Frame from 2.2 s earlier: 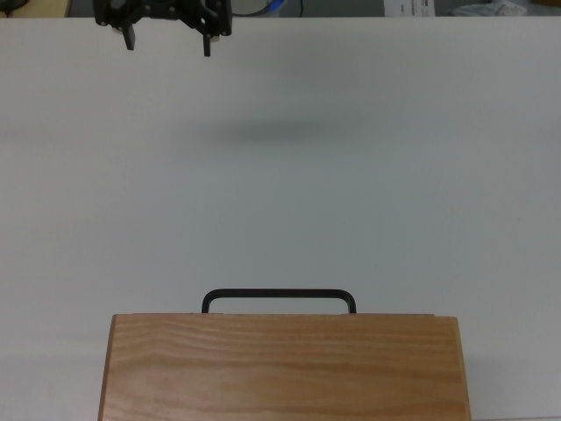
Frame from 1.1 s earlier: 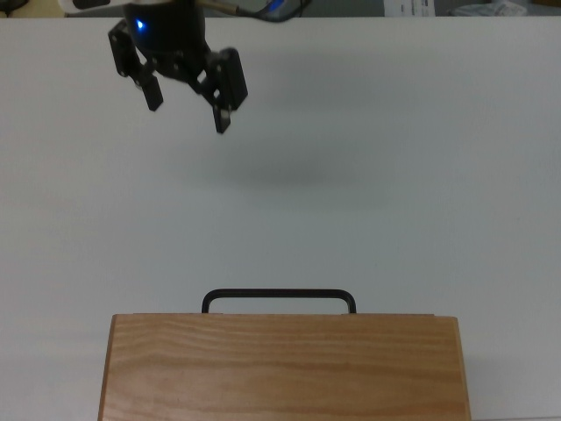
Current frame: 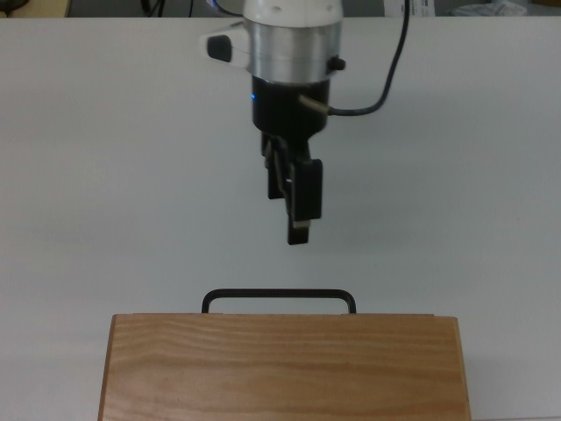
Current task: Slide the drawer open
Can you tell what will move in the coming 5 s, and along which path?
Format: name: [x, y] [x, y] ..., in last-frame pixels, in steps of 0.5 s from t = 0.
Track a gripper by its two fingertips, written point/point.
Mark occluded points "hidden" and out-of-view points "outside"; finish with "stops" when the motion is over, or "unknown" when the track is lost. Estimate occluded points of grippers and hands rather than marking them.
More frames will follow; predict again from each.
wooden drawer with black handle: [283, 405] [283, 405] [283, 403] [283, 398] [283, 390] [278, 357] [267, 311] [264, 259] [263, 233] [265, 222] [268, 213]
wooden cabinet: [285, 368] [285, 368] [285, 368] [285, 368] [285, 368] [279, 367] [271, 365] [269, 364] [269, 364] [271, 363] [273, 362]
gripper: [269, 197]/[286, 239] [271, 245]/[286, 287] [268, 285]/[278, 313] [274, 299]/[277, 307] [273, 299]/[274, 304] [270, 262]/[271, 266] [253, 215]/[255, 219] [253, 160]/[255, 164] [252, 139]/[254, 142] [257, 117]/[258, 120] [263, 66]/[274, 81]

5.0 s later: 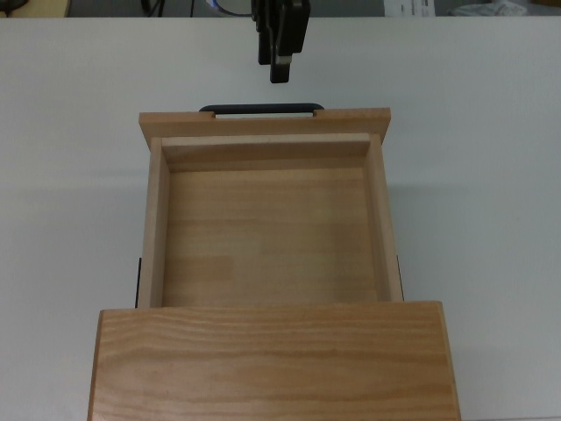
gripper: [263, 66]/[274, 81] [245, 43]/[272, 73] outside/[303, 15] outside outside outside outside stops

